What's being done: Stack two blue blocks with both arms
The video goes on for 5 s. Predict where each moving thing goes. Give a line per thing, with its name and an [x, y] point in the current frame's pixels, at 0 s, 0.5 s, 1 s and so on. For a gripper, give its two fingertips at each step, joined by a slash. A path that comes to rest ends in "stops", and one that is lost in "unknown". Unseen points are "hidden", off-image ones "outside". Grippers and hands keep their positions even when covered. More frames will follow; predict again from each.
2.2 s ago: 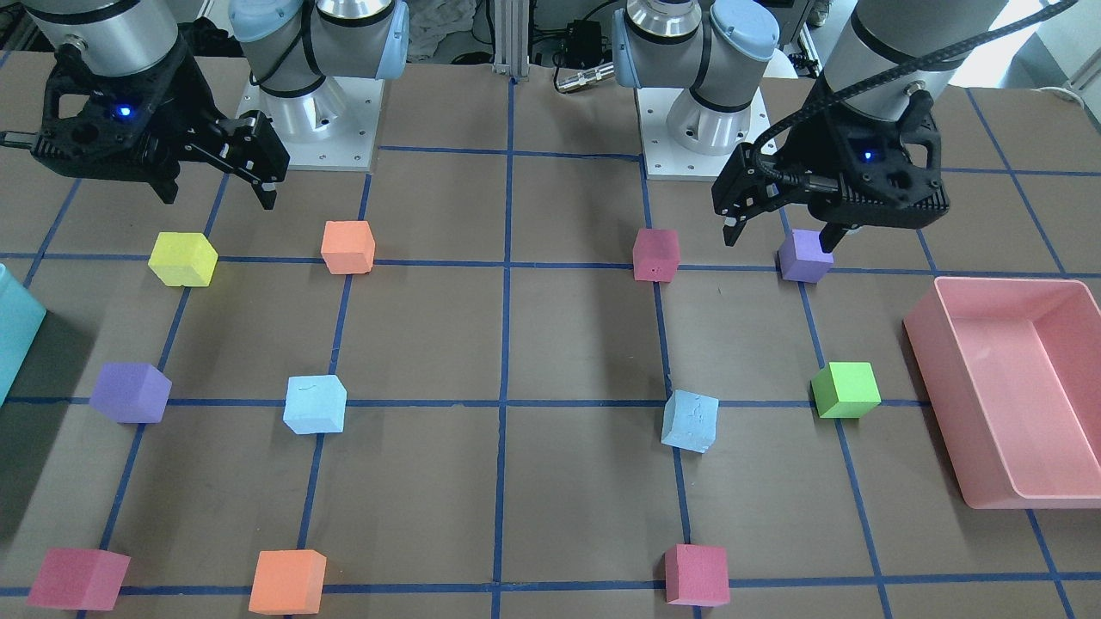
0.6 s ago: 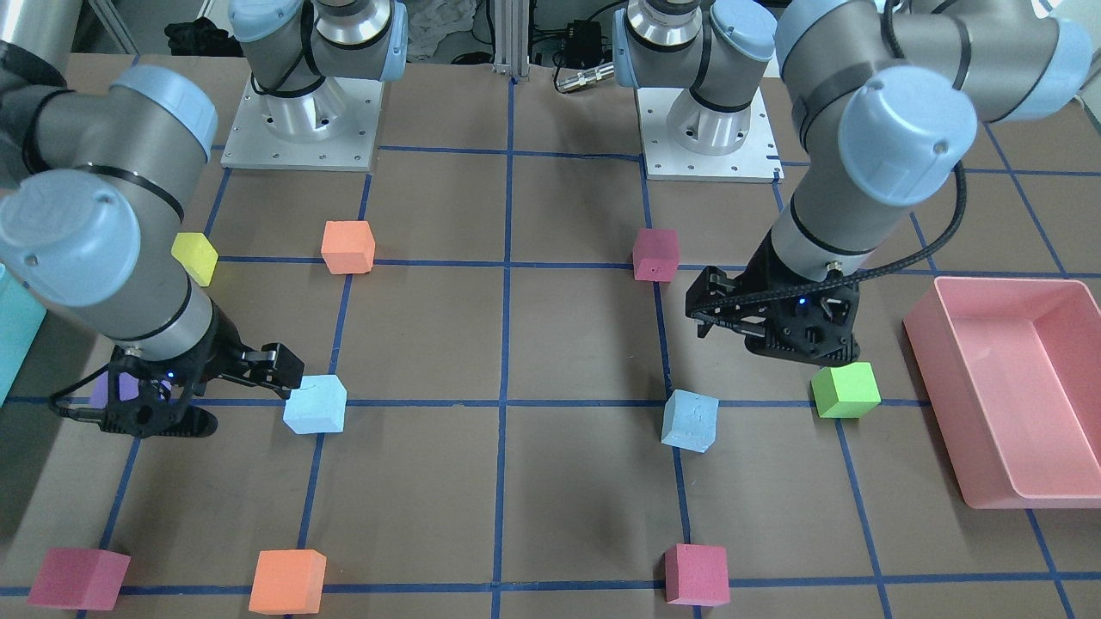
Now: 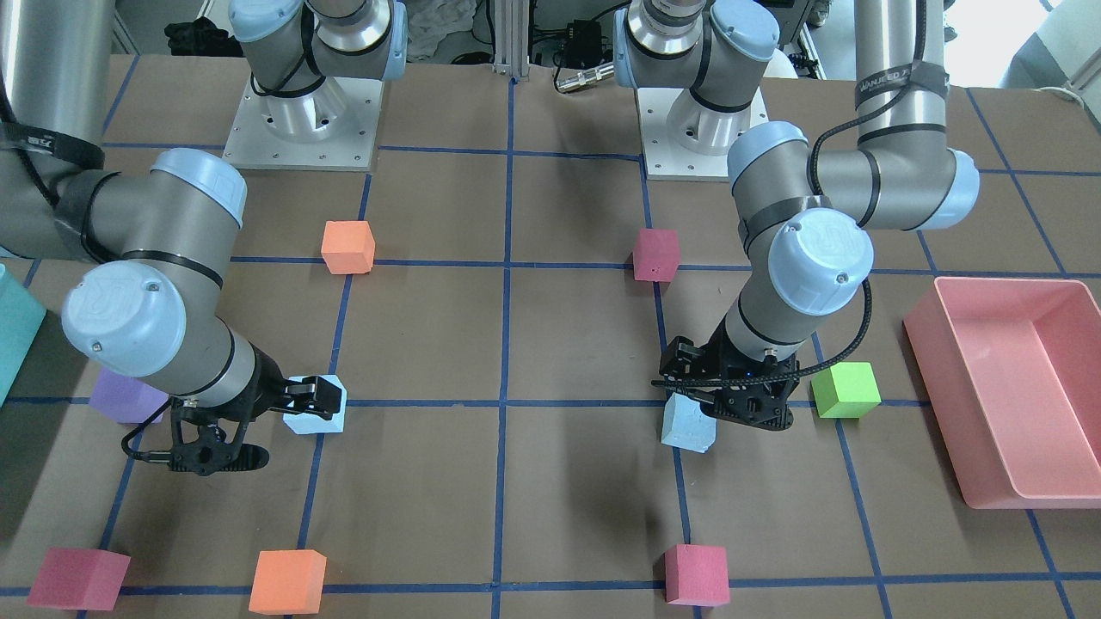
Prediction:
light blue block: [315, 404] [315, 404] [317, 408] [359, 462] [401, 516] [444, 554] [485, 553] stops
light blue block: [690, 421] [690, 421] [690, 421] [690, 422] [690, 423] [691, 422] [695, 421] [693, 430] [659, 460] [621, 490] [582, 520]
robot's left gripper: [743, 399]/[677, 385] [730, 418]/[668, 406] [725, 430]/[666, 420] [702, 426]/[666, 420] [698, 430]/[663, 425] [708, 425]/[672, 421] [716, 420]/[677, 417] [715, 431]/[675, 429] [710, 451]/[668, 450] [690, 475]/[646, 476] [605, 513]/[560, 517]
robot's right gripper: [327, 413]/[257, 413] [343, 408]/[278, 409] [341, 418]/[289, 420] [326, 440]/[284, 443] [383, 518]/[335, 520] [467, 579]/[423, 578] [506, 572]/[465, 570] [511, 567]/[470, 565] [522, 565]/[450, 561] [455, 519]/[376, 511] [341, 453]/[255, 449]

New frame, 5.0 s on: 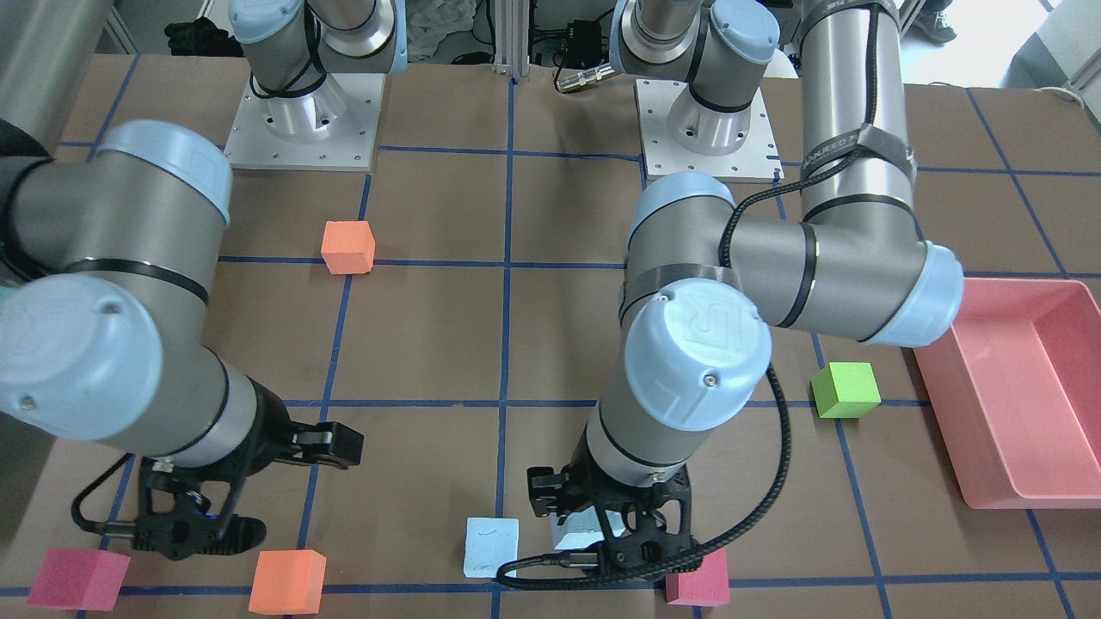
light blue block: [585, 519] [520, 541] [494, 549] stops
robot's left gripper: [609, 513]/[564, 516] [546, 524]/[501, 528] [514, 532]/[471, 536] [514, 538]/[472, 541] [516, 544]/[474, 547] [515, 549]/[473, 552] [522, 547]/[461, 552] [523, 528]/[442, 534] [624, 437]/[533, 428] [732, 292]/[645, 279] [756, 234]/[685, 224]
robot's right gripper: [346, 457]/[260, 453] [312, 345]/[229, 340] [317, 273]/[234, 268] [312, 255]/[227, 250] [291, 235]/[206, 225] [291, 226]/[206, 217] [306, 222]/[222, 215] stops

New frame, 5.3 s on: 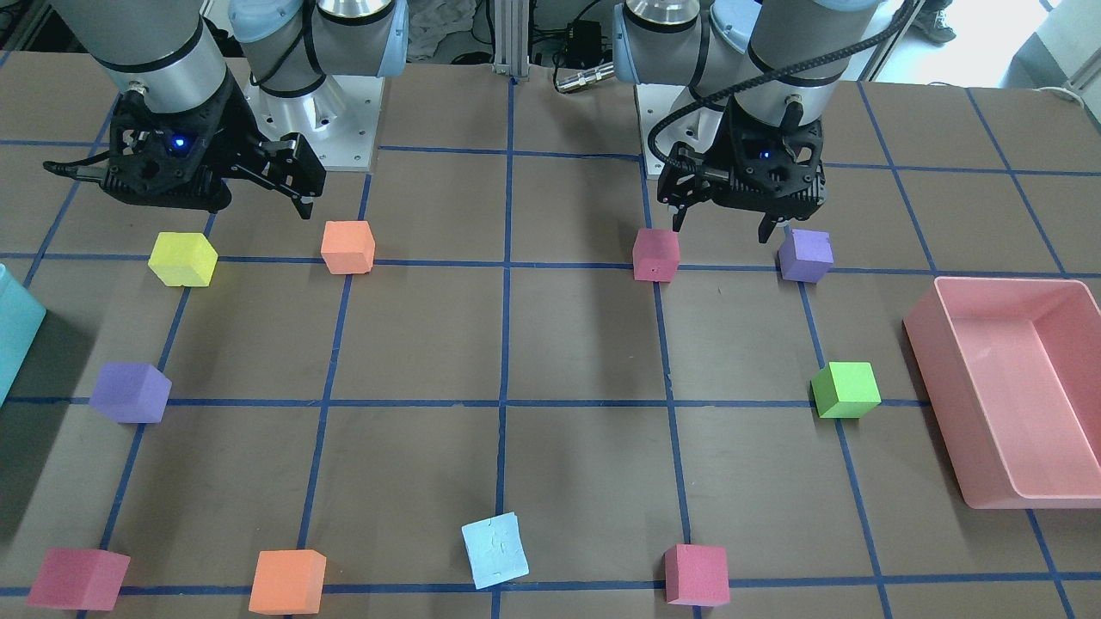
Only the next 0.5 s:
robot's left gripper: [757, 238]/[679, 228] [802, 218]/[718, 216]

